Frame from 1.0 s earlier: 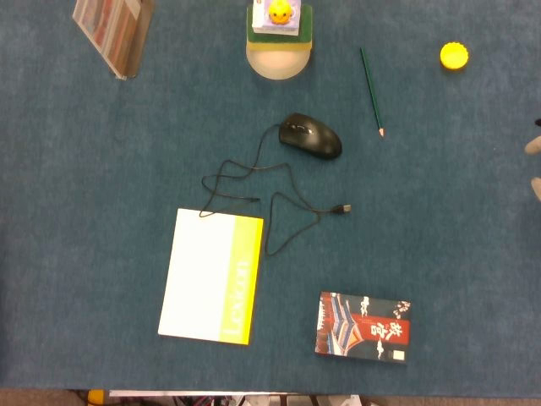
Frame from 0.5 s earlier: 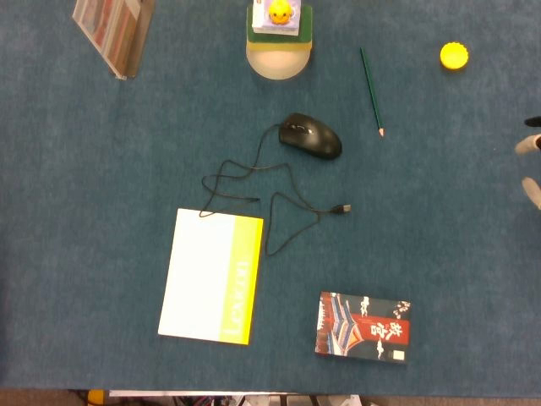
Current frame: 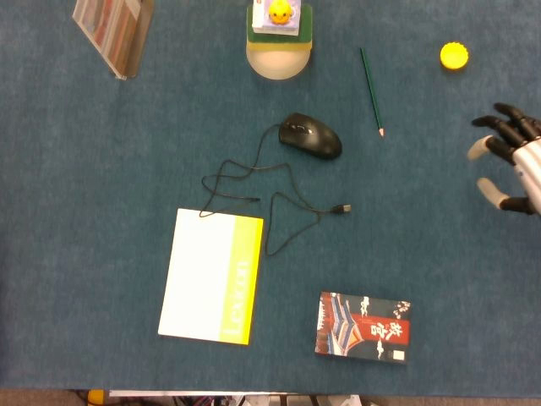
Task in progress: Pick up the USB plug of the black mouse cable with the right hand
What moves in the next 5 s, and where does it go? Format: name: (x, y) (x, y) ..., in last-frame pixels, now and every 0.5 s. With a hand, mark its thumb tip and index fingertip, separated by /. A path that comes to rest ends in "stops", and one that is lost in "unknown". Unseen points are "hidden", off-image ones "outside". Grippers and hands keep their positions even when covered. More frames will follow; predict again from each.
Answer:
right robot hand: (480, 181)/(470, 156) (430, 200)/(418, 180) (392, 205)/(377, 187) (369, 209)/(354, 193) (354, 212)/(340, 197) (350, 216)/(336, 200) (341, 216)/(327, 200) (342, 218)/(327, 202) (341, 218)/(330, 206) (337, 218)/(335, 211) (327, 216)/(327, 209)

